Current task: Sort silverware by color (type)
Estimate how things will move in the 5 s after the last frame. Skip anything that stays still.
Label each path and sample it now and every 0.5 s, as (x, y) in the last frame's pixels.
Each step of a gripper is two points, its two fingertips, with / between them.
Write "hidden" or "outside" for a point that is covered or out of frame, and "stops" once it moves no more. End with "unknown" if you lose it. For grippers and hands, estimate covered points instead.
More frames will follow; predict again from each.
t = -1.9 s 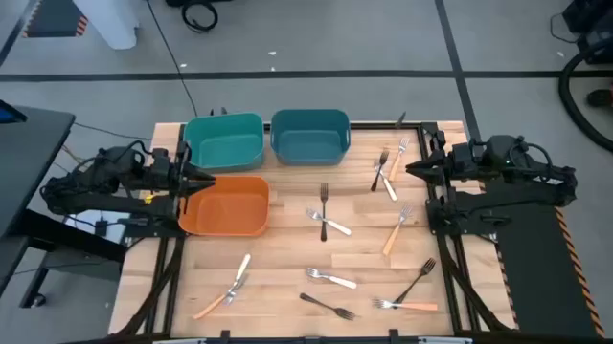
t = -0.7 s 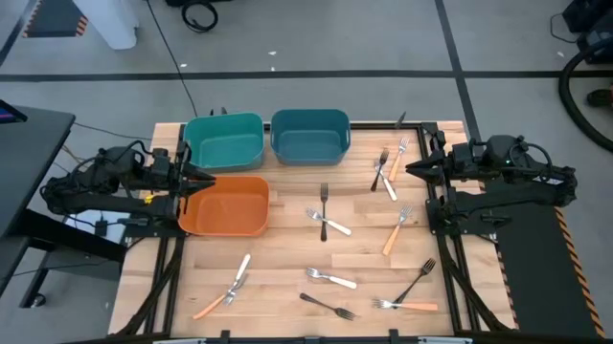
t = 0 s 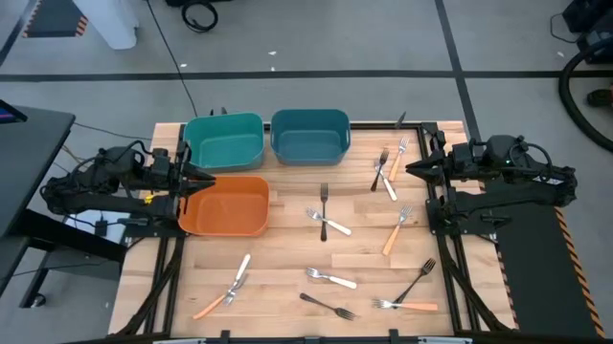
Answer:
robot's left gripper: (217, 178)/(217, 183) (217, 178)/(217, 183) (217, 177)/(216, 182) (216, 177)/(215, 180) (215, 173)/(215, 176) (215, 172)/(214, 176) (215, 172)/(214, 176) (222, 170)/(221, 174) (228, 168)/(228, 171) (245, 158)/(245, 162) (241, 136)/(242, 140)
robot's right gripper: (405, 171)/(405, 168) (405, 171)/(405, 168) (405, 171)/(405, 168) (405, 170)/(405, 167) (417, 162)/(416, 158) (417, 147)/(417, 144) (406, 149)/(406, 146) (398, 145)/(398, 142) (390, 142)/(390, 139) (373, 139)/(374, 136) (362, 140)/(364, 136)

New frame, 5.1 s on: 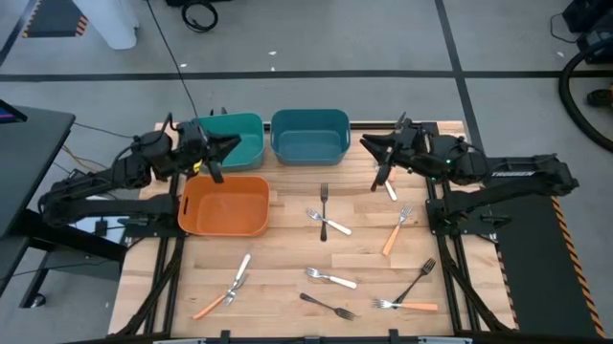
robot's left gripper: (240, 134)/(241, 137) (236, 127)/(238, 130) (233, 121)/(235, 123) (220, 127)/(222, 130) (220, 142)/(222, 145) (218, 148)/(220, 151) stops
robot's right gripper: (360, 141)/(362, 136) (349, 149)/(353, 143) (337, 137)/(341, 132) (318, 155)/(320, 148) (307, 178)/(309, 171) (305, 196)/(306, 189) (309, 208)/(310, 201) (326, 220)/(327, 213) (332, 225)/(333, 218) stops

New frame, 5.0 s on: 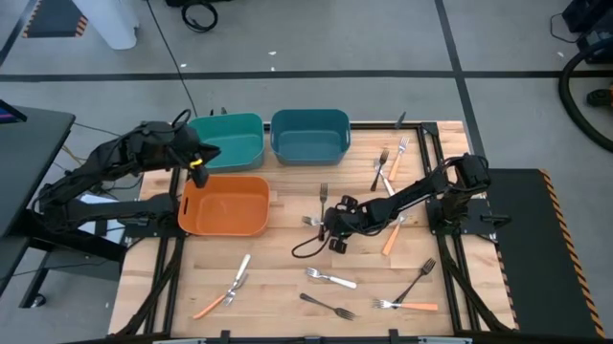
white-handled fork: (327, 226) (332, 226) (330, 163) (319, 136) (314, 141) (315, 147) stops
robot's left gripper: (220, 148)/(222, 151) (222, 148)/(224, 151) (222, 149)/(224, 151) (223, 149)/(225, 152) (223, 149)/(225, 152) (228, 164)/(229, 166) (219, 196)/(219, 199) (228, 248)/(229, 251) (236, 278)/(237, 281) (245, 281)/(246, 284) (246, 278)/(247, 280)
robot's right gripper: (332, 228)/(334, 223) (334, 227)/(335, 224) (321, 158)/(323, 156) (316, 136)/(318, 134) (314, 140)/(317, 134) (307, 132)/(311, 124) (321, 134)/(327, 127) (330, 134)/(335, 127) (332, 139)/(336, 131) stops

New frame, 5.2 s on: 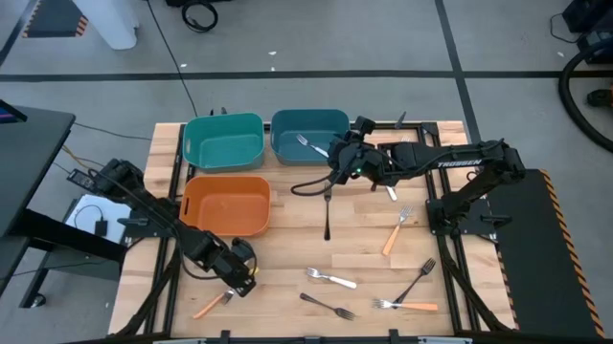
orange-handled fork: (221, 298) (221, 298) (221, 297) (221, 297) (221, 297) (219, 264) (215, 211) (213, 197) (225, 197) (231, 194) (234, 200)
robot's left gripper: (246, 278)/(248, 280) (238, 274)/(240, 277) (240, 276)/(242, 278) (239, 276)/(242, 278) (243, 281)/(244, 281) (248, 264)/(248, 264) (249, 204)/(249, 205) (242, 197)/(243, 198) (250, 195)/(250, 195) (254, 188)/(255, 189) (253, 187)/(256, 191)
robot's right gripper: (332, 143)/(336, 134) (332, 142)/(336, 134) (331, 144)/(335, 136) (330, 145)/(334, 136) (330, 145)/(334, 137) (330, 148)/(333, 139) (330, 146)/(333, 137) (338, 128)/(342, 120) (342, 119)/(347, 112) (350, 111)/(355, 105) (349, 123)/(355, 117)

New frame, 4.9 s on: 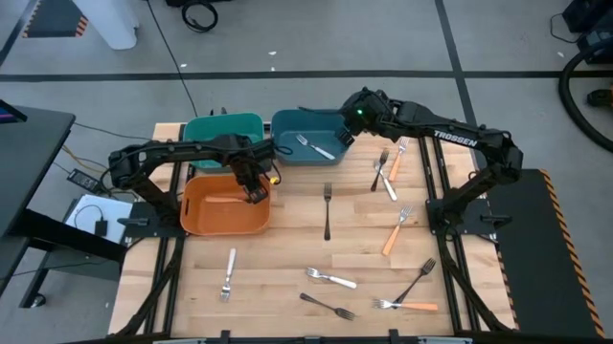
black fork: (328, 211) (328, 211) (328, 211) (328, 211) (328, 211) (328, 211) (328, 211) (328, 211) (332, 212) (336, 210) (323, 162)
robot's left gripper: (253, 187)/(256, 191) (265, 176)/(268, 181) (274, 173)/(276, 178) (273, 181)/(275, 187) (277, 185)/(278, 191) (280, 180)/(281, 186) (282, 173)/(283, 179) (282, 173)/(283, 179) (282, 173)/(283, 179) (285, 170)/(286, 177) (311, 139)/(314, 144)
robot's right gripper: (346, 119)/(352, 113) (359, 156)/(365, 152) (345, 188)/(349, 182) (370, 222)/(377, 219) (361, 226)/(369, 224) (330, 208)/(337, 207) (324, 208)/(330, 207) (326, 206)/(330, 206) (330, 210)/(331, 210) (332, 201)/(332, 200) (322, 146)/(322, 145)

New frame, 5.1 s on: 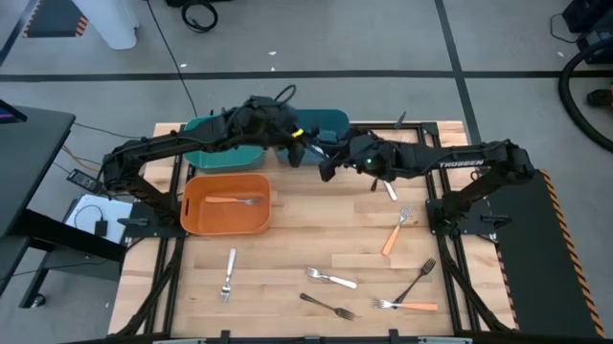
black fork: (320, 153) (314, 144) (311, 134) (301, 125) (258, 126) (226, 135) (220, 148) (223, 154) stops
robot's left gripper: (314, 134)/(317, 139) (314, 119)/(317, 123) (312, 112)/(313, 113) (298, 107)/(298, 107) (260, 96)/(260, 96) (224, 109)/(224, 109) (224, 116)/(227, 120) (241, 125)/(244, 130) (256, 139)/(258, 144) (261, 138)/(263, 144) (266, 134)/(268, 139)
robot's right gripper: (321, 141)/(321, 141) (318, 139)/(318, 139) (317, 132)/(318, 131) (323, 112)/(328, 108) (336, 99)/(340, 95) (340, 111)/(344, 106) (359, 130)/(364, 126) (353, 185)/(356, 181) (382, 230)/(386, 227) (408, 280)/(409, 273) (412, 314)/(411, 306)

